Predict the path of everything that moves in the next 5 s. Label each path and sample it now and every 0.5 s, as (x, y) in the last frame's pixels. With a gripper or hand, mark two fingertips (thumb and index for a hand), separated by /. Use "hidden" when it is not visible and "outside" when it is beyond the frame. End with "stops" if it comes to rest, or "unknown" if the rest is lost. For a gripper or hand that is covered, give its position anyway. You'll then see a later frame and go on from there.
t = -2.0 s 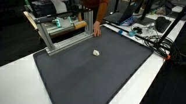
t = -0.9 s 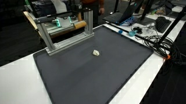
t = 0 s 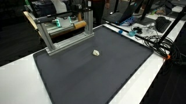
human hand on the right: (105, 7)/(107, 9) (107, 7)/(108, 9) (103, 7)/(104, 9) (102, 6)/(104, 8) (102, 6)/(104, 8) (103, 6)/(104, 8) stops
gripper: (72, 2)/(81, 0) outside outside (74, 2)/outside (72, 3)/(83, 2) (72, 3)/(83, 2) (72, 3)/(83, 2) (73, 4)/(83, 3) (74, 4)/(84, 3) (74, 5)/(84, 3) (75, 7)/(84, 5)

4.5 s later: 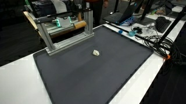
human hand on the right: (104, 6)/(105, 8) (104, 6)/(105, 8) (104, 6)/(105, 8) (104, 6)/(105, 8) (103, 7)/(105, 8) (102, 7)/(103, 9) (100, 7)/(101, 8) (98, 6)/(100, 8) stops
gripper: (74, 5)/(84, 3) (75, 7)/(84, 5) (76, 8)/(84, 6) (74, 8)/(84, 6) (75, 9)/(83, 7) (74, 9)/(83, 7) (74, 9)/(83, 7) (74, 8)/(83, 6) (75, 7)/(84, 5) (74, 8)/(83, 7) (75, 9)/(81, 8)

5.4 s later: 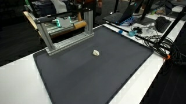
wooden roller with handle: (80, 22) (80, 22) (80, 22) (85, 23) (97, 24) (101, 26) (100, 29) (99, 42) (95, 50) (98, 47) (96, 45)
human hand on the right: (98, 6)/(100, 8) (98, 6)/(100, 8) (98, 6)/(99, 8) (99, 7)/(100, 9) (103, 10)/(105, 11) (113, 12)/(115, 13) (111, 12)/(112, 14) stops
gripper: (73, 9)/(82, 8) (75, 9)/(81, 8) (76, 9)/(80, 8) (77, 9)/(82, 8) (90, 7)/(95, 6) (96, 8)/(101, 7) (96, 11)/(101, 10) (96, 29)/(100, 28) (93, 39)/(98, 36) (94, 35)/(99, 33) (92, 33)/(98, 31)

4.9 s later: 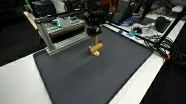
wooden roller with handle: (96, 45) (96, 47) (96, 49) (96, 48) (95, 49) (95, 49) (95, 49) (93, 48) (92, 47) (93, 46) (94, 46)
gripper: (93, 32)/(98, 30) (93, 36)/(98, 34) (94, 37)/(99, 35) (94, 37)/(98, 35) (93, 38)/(98, 36) (93, 39)/(98, 37) (93, 39)/(98, 37) (92, 39)/(97, 37) (88, 39)/(93, 37) (87, 35)/(92, 33) (92, 37)/(97, 35)

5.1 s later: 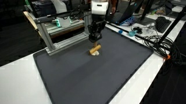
wooden roller with handle: (95, 47) (97, 49) (98, 50) (98, 50) (97, 51) (97, 51) (96, 50) (93, 49) (92, 46) (94, 38) (96, 41)
gripper: (94, 38)/(98, 36) (95, 39)/(100, 37) (98, 41)/(103, 39) (100, 43)/(105, 41) (95, 41)/(100, 38) (95, 41)/(100, 39) (95, 40)/(99, 38) (92, 39)/(97, 37) (90, 36)/(94, 34) (94, 23)/(96, 21) (98, 30)/(97, 27)

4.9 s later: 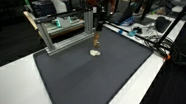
wooden roller with handle: (97, 40) (95, 44) (94, 47) (97, 47) (97, 50) (97, 50) (95, 52) (94, 53) (95, 50) (97, 47) (98, 45)
gripper: (99, 27)/(98, 24) (98, 32)/(97, 29) (99, 35)/(96, 32) (103, 35)/(98, 32) (104, 38)/(99, 36) (104, 38)/(99, 36) (103, 40)/(98, 38) (101, 40)/(97, 38) (100, 36)/(96, 34) (102, 36)/(98, 34) (105, 34)/(100, 32)

